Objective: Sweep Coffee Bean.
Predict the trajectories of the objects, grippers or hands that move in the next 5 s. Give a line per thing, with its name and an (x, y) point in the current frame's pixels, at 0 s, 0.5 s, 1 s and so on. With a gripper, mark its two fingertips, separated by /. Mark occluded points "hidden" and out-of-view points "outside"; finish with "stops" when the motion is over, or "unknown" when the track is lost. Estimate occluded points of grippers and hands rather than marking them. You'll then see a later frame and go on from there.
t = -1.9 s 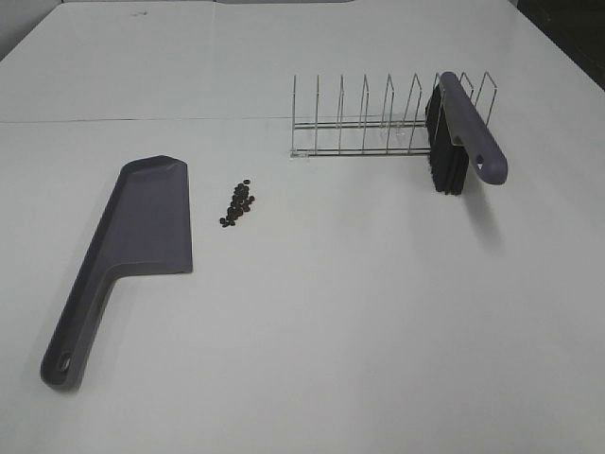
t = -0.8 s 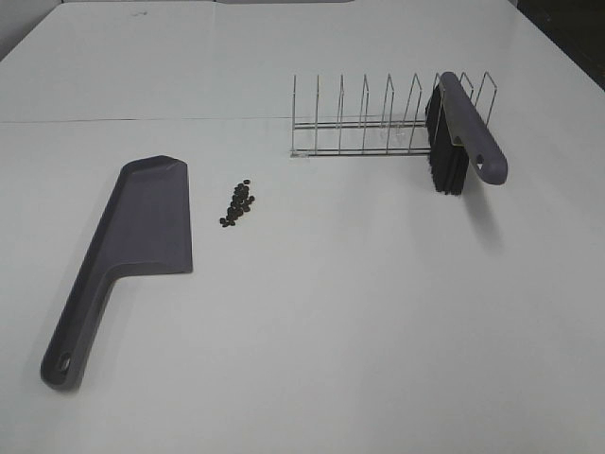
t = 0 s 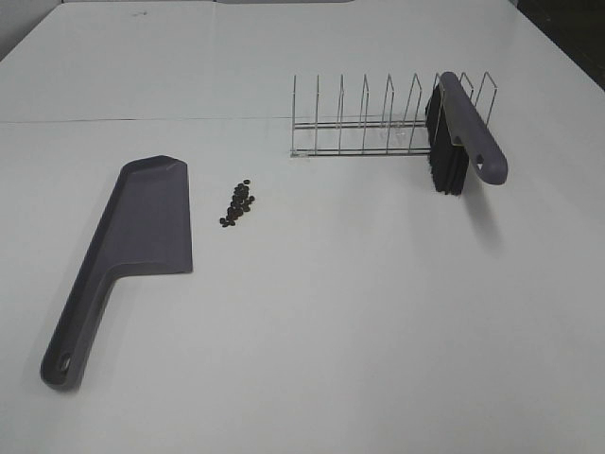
left gripper: outside outside outside outside outside outside outside outside outside (0, 314)/(79, 310) (15, 315)/(82, 312)

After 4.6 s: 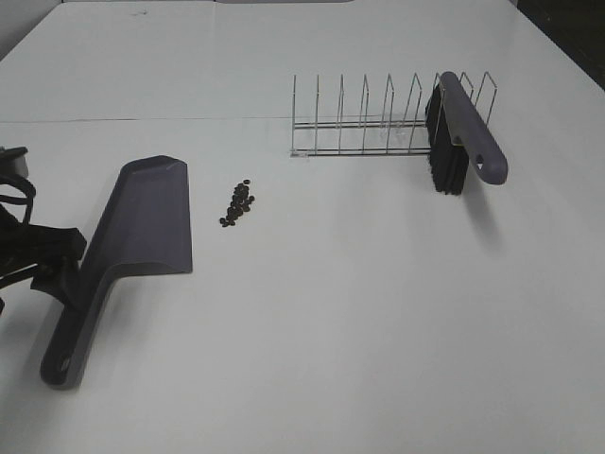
dark gray dustpan: (125, 253) (122, 253) (118, 253) (115, 253) (105, 218) (102, 210) stops
gray hand brush with black bristles: (461, 134) (461, 134) (461, 134) (461, 134) (461, 134) (461, 134) (461, 134) (461, 134) (461, 134) (464, 134) (474, 114)
left gripper: (0, 314)/(79, 310) (19, 315)/(82, 313) (37, 316)/(85, 315) (55, 317)/(88, 318) (42, 286)/(78, 287) (38, 278)/(75, 278) stops
right gripper: outside outside outside outside outside outside outside (474, 15)/(525, 21) (451, 61)/(499, 64) (444, 118)/(480, 119) (452, 111)/(478, 108)

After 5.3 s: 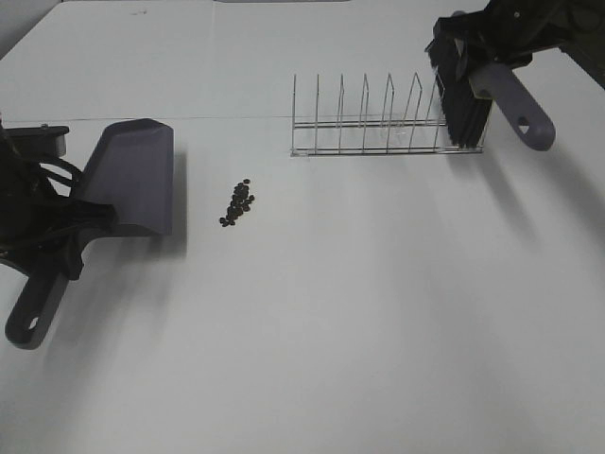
dark gray dustpan: (102, 214) (102, 215) (103, 221) (115, 244) (119, 252) stops
gray hand brush with black bristles: (483, 83) (489, 41) (442, 77) (390, 170) (348, 210) (275, 231) (213, 202) (233, 140) (268, 187) (241, 228) (203, 236)
pile of coffee beans: (237, 203) (237, 203) (237, 203) (237, 203) (237, 203) hidden (147, 230) (149, 230) (149, 230) (141, 231) (131, 231)
left gripper: (37, 278)/(75, 279) (37, 278)/(74, 279) (36, 283)/(74, 284) (53, 306)/(88, 308) (59, 314)/(93, 316) stops
right gripper: (458, 79)/(488, 76) (458, 38)/(494, 34) (405, 78)/(443, 72) (361, 168)/(392, 161) (320, 199)/(351, 192) (246, 219)/(278, 208) (183, 194)/(218, 182) (204, 131)/(238, 123) (240, 179)/(272, 170) (210, 220)/(243, 209) (169, 228)/(205, 216)

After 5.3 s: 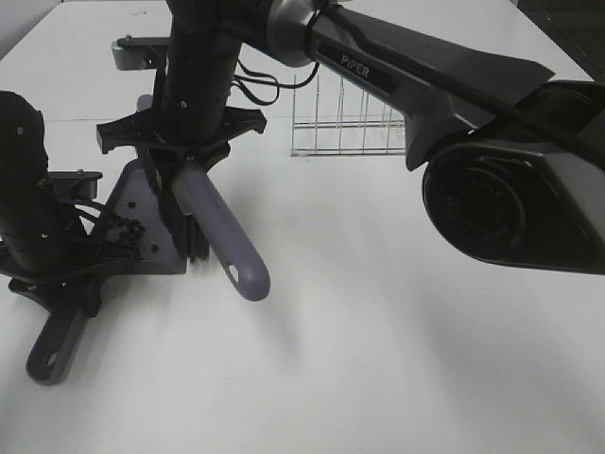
gray hand brush with black bristles: (196, 201) (266, 101) (425, 62) (510, 129) (509, 162) (496, 164) (485, 141) (484, 134) (488, 140) (484, 141) (496, 134)
right gripper: (163, 192)/(199, 182) (238, 88)/(272, 79) (392, 43)/(429, 32) (480, 126)/(518, 116) (479, 162)/(515, 151) (470, 158)/(504, 149) (464, 133)/(496, 127) (457, 122)/(495, 119) (454, 121)/(501, 121) (460, 133)/(493, 128) (473, 126)/(507, 118)

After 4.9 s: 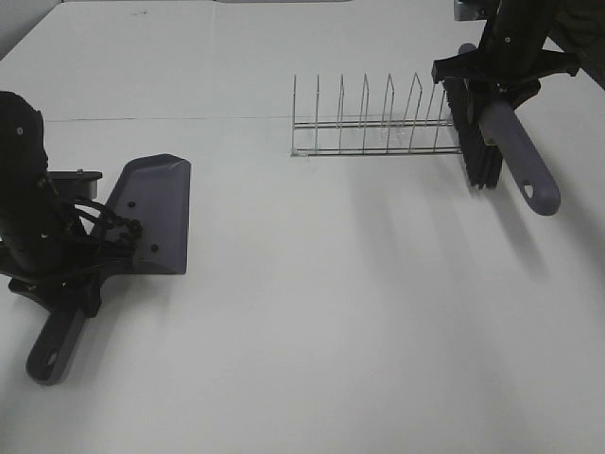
dark gray dustpan: (119, 252) (119, 252) (119, 251) (120, 251) (120, 251) (120, 251) (120, 251) (145, 246) (173, 241) (195, 237) (195, 238)
gray hand brush with black bristles: (493, 132) (513, 142) (505, 143) (495, 144) (485, 144) (477, 136) stops
pile of coffee beans: (129, 231) (129, 231) (129, 230) (129, 230) (130, 230) (130, 230) (130, 230) (152, 228) (178, 227) (199, 226) (199, 228)
left gripper: (59, 314)/(93, 316) (59, 314)/(93, 316) (59, 314)/(93, 316) (59, 313)/(93, 315) (60, 313)/(94, 315) (60, 313)/(94, 315) (60, 313)/(94, 315) (85, 307)/(119, 309) (114, 300)/(148, 303) (135, 291)/(176, 293) (107, 258)/(181, 260)
right gripper: (471, 124)/(505, 116) (485, 136)/(522, 128) (478, 137)/(513, 129) (469, 138)/(503, 130) (460, 137)/(493, 130) (453, 129)/(485, 122) (442, 118)/(498, 119) (421, 88)/(482, 90) (398, 56)/(462, 58) (380, 30)/(445, 32) outside

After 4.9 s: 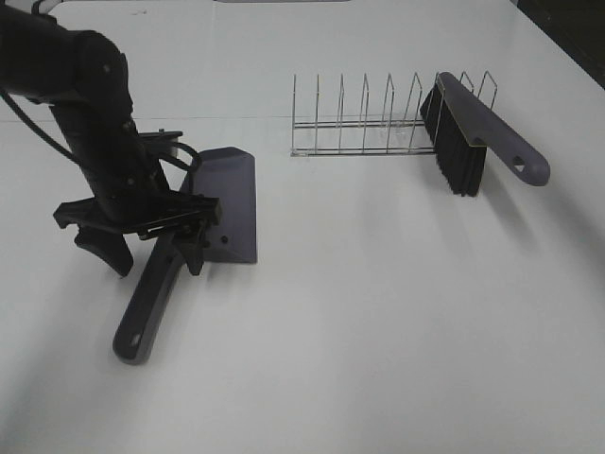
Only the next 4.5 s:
left gripper: (125, 275)/(196, 274) (18, 174)/(106, 186) outside outside outside outside outside outside outside outside
right gripper: outside (477, 66)/(546, 64) (573, 168)/(603, 168) outside outside outside outside outside outside outside

